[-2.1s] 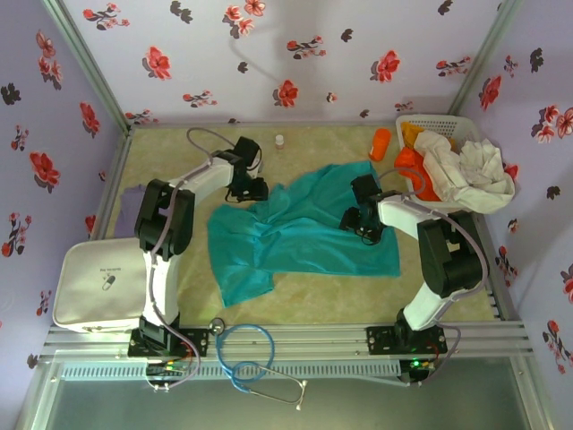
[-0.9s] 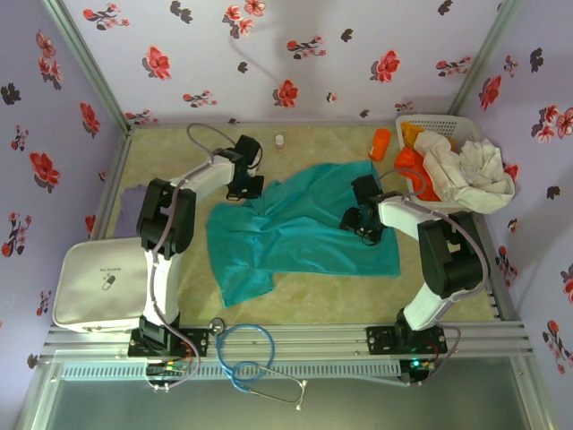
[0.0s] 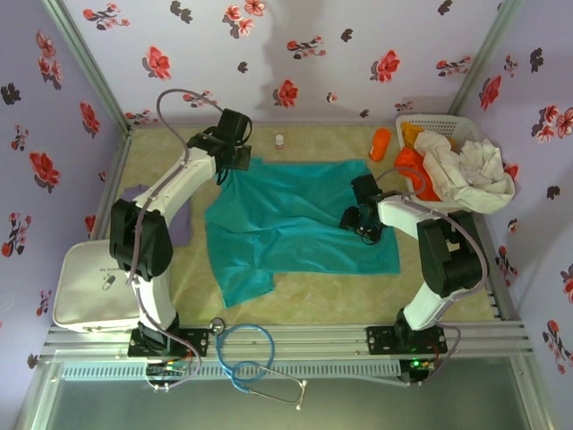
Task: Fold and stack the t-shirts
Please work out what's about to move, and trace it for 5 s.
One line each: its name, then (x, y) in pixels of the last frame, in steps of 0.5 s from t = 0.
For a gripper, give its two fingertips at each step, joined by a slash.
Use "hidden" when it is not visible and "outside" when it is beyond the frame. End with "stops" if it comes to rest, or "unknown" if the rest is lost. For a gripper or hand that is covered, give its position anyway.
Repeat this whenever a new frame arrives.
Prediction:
teal t-shirt: (294, 224) (294, 223) (294, 223) (294, 223) (294, 222) (295, 223) (296, 223) (296, 222) (293, 216) (290, 211) (290, 211)
robot's left gripper: (234, 158)/(234, 158) (233, 151)/(239, 153) (222, 194)/(233, 195) (221, 165)/(231, 164) (227, 162)/(237, 160) (223, 152)/(234, 148) (221, 150)/(233, 147) (230, 190)/(243, 188) (232, 200)/(245, 197) (226, 189)/(239, 186) (213, 226)/(228, 223)
robot's right gripper: (347, 227)/(366, 235) (347, 227)/(366, 235) (347, 226)/(366, 234) (347, 226)/(366, 234) (348, 228)/(367, 237) (350, 234)/(369, 242) (348, 231)/(372, 241) (342, 226)/(370, 237) (336, 217)/(363, 228) (336, 208)/(363, 219) (361, 227)/(387, 240)

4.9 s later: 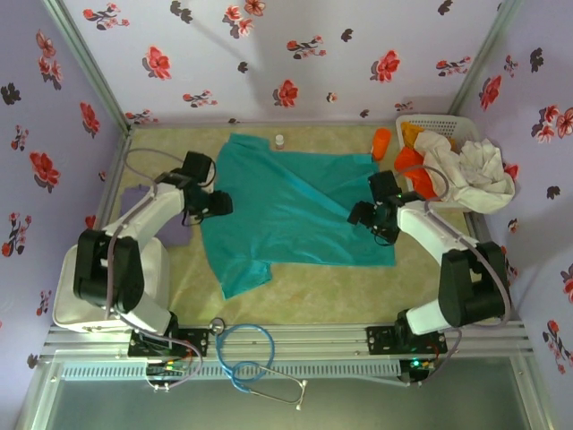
teal t-shirt: (290, 211) (290, 211) (290, 211) (290, 211) (292, 213) (293, 214) (290, 200) (285, 183) (285, 162) (285, 157) (283, 194)
robot's left gripper: (213, 213)/(228, 210) (219, 270)/(235, 266) (218, 301)/(233, 299) (223, 296)/(237, 293) (224, 296)/(231, 295) (231, 284)/(231, 284) (227, 269)/(227, 269) (208, 180)/(208, 180) (203, 124)/(203, 124) (181, 119)/(181, 119) (149, 121)/(149, 121)
robot's right gripper: (356, 221)/(381, 234) (376, 242)/(398, 256) (381, 249)/(400, 263) (379, 255)/(395, 267) (385, 261)/(394, 267) (391, 265)/(391, 265) (378, 243)/(378, 243) (380, 188)/(380, 188) (385, 145)/(385, 145) (399, 131)/(399, 131) (442, 136)/(442, 136)

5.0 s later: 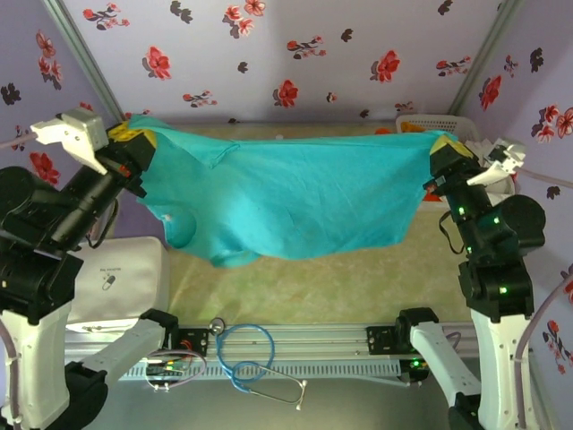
teal t-shirt: (283, 194) (289, 225) (293, 247) (287, 233) (283, 222) (283, 226) stops
robot's left gripper: (148, 121)/(148, 121) (181, 121)/(181, 121) (219, 166)/(219, 166) (223, 137)/(223, 137) (224, 153)/(224, 153) (222, 177)/(222, 177) (216, 190)/(216, 190) (216, 208)/(216, 208) (211, 225)/(220, 219) (205, 186)/(217, 179) (220, 191)/(229, 186)
robot's right gripper: (443, 136)/(443, 136) (420, 136)/(420, 136) (374, 185)/(374, 185) (377, 167)/(377, 167) (372, 175)/(372, 175) (369, 189)/(369, 189) (371, 199)/(371, 199) (372, 205)/(372, 205) (369, 207)/(376, 211) (363, 189)/(378, 198) (356, 196)/(369, 204)

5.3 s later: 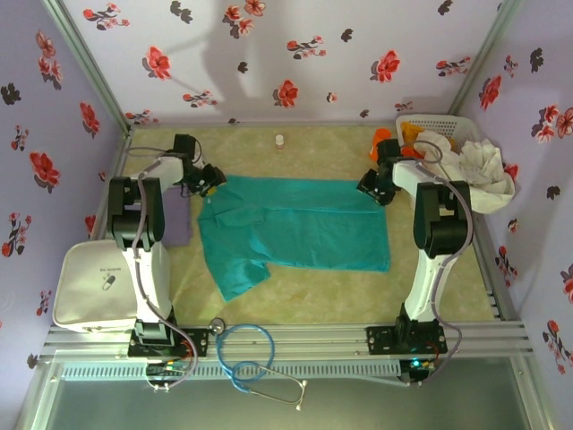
teal t-shirt: (286, 227) (288, 224) (290, 222) (290, 222) (290, 222) (290, 222) (290, 222) (290, 222) (291, 221) (293, 217) (295, 211)
robot's left gripper: (215, 189)/(223, 183) (216, 179)/(223, 172) (215, 182)/(225, 176) (220, 239)/(234, 234) (223, 289)/(235, 284) (229, 296)/(240, 291) (228, 297)/(238, 292) (229, 296)/(234, 294) (238, 283)/(238, 283) (235, 262)/(235, 262) (223, 232)/(223, 232)
robot's right gripper: (362, 191)/(374, 199) (364, 177)/(376, 184) (363, 178)/(381, 189) (359, 209)/(383, 222) (365, 222)/(388, 236) (374, 234)/(393, 246) (382, 251)/(395, 261) (384, 258)/(388, 261) (384, 257)/(384, 257) (384, 247)/(384, 247) (381, 235)/(381, 235)

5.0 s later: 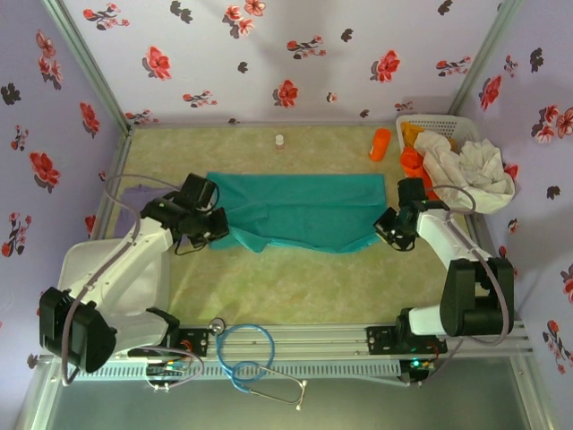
teal t-shirt: (295, 211) (295, 207) (296, 205) (297, 203) stops
robot's left gripper: (224, 232)/(224, 232) (221, 210)/(221, 210) (223, 195)/(223, 195) (226, 191)/(226, 191) (224, 189)/(226, 189) (221, 186)/(231, 183) (235, 207)/(244, 204) (222, 208)/(231, 206) (234, 204)/(244, 203) (235, 221)/(244, 220) (232, 215)/(239, 214)
robot's right gripper: (381, 235)/(381, 235) (381, 217)/(381, 217) (381, 204)/(381, 204) (375, 193)/(385, 204) (364, 182)/(383, 204) (354, 191)/(373, 208) (352, 187)/(369, 202) (356, 188)/(375, 201) (360, 175)/(380, 185) (359, 182)/(375, 189) (359, 197)/(373, 201)

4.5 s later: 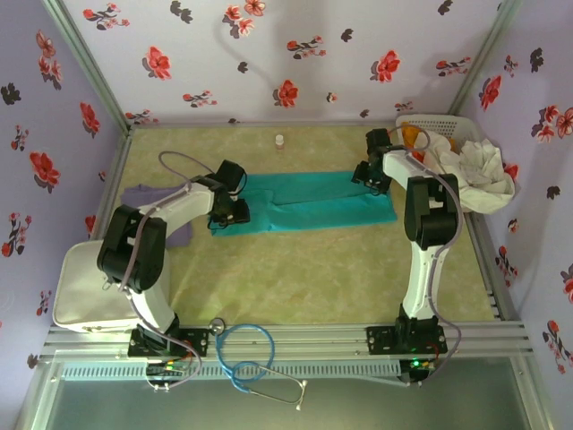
teal t-shirt: (300, 202) (299, 200) (292, 210) (286, 220) (290, 226) (301, 228) (310, 231) (310, 231) (310, 232) (321, 223) (329, 217)
robot's left gripper: (235, 221)/(244, 219) (232, 216)/(239, 214) (234, 199)/(240, 199) (230, 185)/(236, 185) (253, 192)/(259, 193) (273, 184)/(279, 184) (275, 181)/(284, 181) (265, 164)/(278, 165) (234, 202)/(248, 202) (231, 215)/(245, 216) (259, 229)/(270, 229)
robot's right gripper: (359, 182)/(375, 188) (359, 197)/(373, 201) (341, 234)/(356, 235) (309, 263)/(325, 266) (314, 268)/(329, 274) (319, 271)/(334, 279) (323, 270)/(346, 280) (320, 210)/(346, 213) (289, 186)/(310, 187) (313, 172)/(333, 179) (323, 161)/(343, 170)

